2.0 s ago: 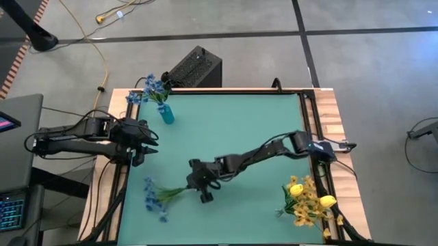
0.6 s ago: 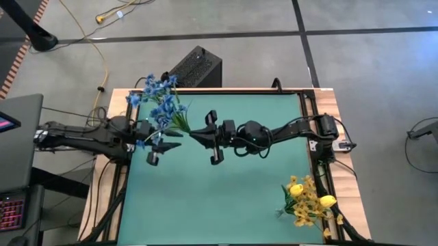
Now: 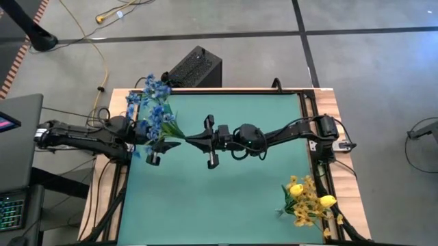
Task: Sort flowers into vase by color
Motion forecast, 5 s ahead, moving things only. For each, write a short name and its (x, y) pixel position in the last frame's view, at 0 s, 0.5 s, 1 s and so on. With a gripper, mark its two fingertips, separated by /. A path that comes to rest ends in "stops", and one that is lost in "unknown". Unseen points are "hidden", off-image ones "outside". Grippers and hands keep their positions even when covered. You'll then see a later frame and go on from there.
blue flower sprig: (159, 124) (156, 125) (154, 126) (152, 123) (146, 118) (139, 111) (134, 105) (133, 99) (134, 93) (136, 87) (139, 86)
robot's left gripper: (183, 134)/(181, 142) (184, 133)/(183, 141) (184, 135)/(184, 137) (184, 136)/(184, 136) (170, 120)/(170, 120) (163, 116)/(163, 116) (156, 107)/(156, 108) (150, 101)/(150, 102) (152, 95)/(152, 95) (151, 91)/(151, 92) (156, 93)/(156, 93)
robot's right gripper: (187, 139)/(187, 138) (185, 140)/(185, 139) (184, 141)/(185, 139) (184, 147)/(185, 136) (185, 152)/(184, 136) (184, 148)/(185, 133) (185, 149)/(185, 133) (185, 148)/(185, 133) (185, 150)/(185, 135) (185, 155)/(185, 140) (185, 156)/(185, 141)

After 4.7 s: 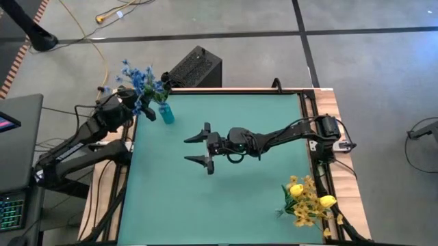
blue flower sprig: (137, 85) (141, 86) (149, 88) (155, 90) (156, 92) (157, 97) stops
robot's left gripper: (153, 91)/(154, 92) (156, 94)/(157, 94) (160, 99)/(160, 99) (162, 101)/(163, 101) (162, 102)/(162, 103) (159, 103)/(164, 107) (157, 105)/(162, 110) (153, 103)/(157, 108) (146, 101)/(151, 107) (152, 107)/(153, 113) (160, 118)/(159, 125)
robot's right gripper: (185, 156)/(185, 140) (185, 156)/(185, 141) (185, 156)/(185, 141) (185, 156)/(185, 141) (185, 156)/(185, 141) (185, 156)/(185, 141) (185, 156)/(185, 141) (185, 156)/(185, 141) (185, 156)/(185, 141) (188, 153)/(188, 138) (204, 146)/(205, 131)

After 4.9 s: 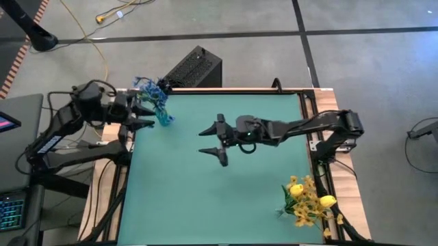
robot's left gripper: (156, 114)/(155, 121) (160, 131)/(158, 138) (166, 152)/(164, 157) (173, 164)/(171, 167) (171, 158)/(171, 158) (169, 155)/(169, 155) stops
robot's right gripper: (199, 149)/(199, 134) (224, 138)/(225, 124) (242, 128)/(244, 119) (252, 130)/(252, 129) (260, 134)/(260, 133) (266, 131)/(266, 131) (264, 131)/(264, 131) (261, 131)/(261, 131) (266, 135)/(266, 134) (273, 139)/(273, 139) (272, 143)/(272, 141)

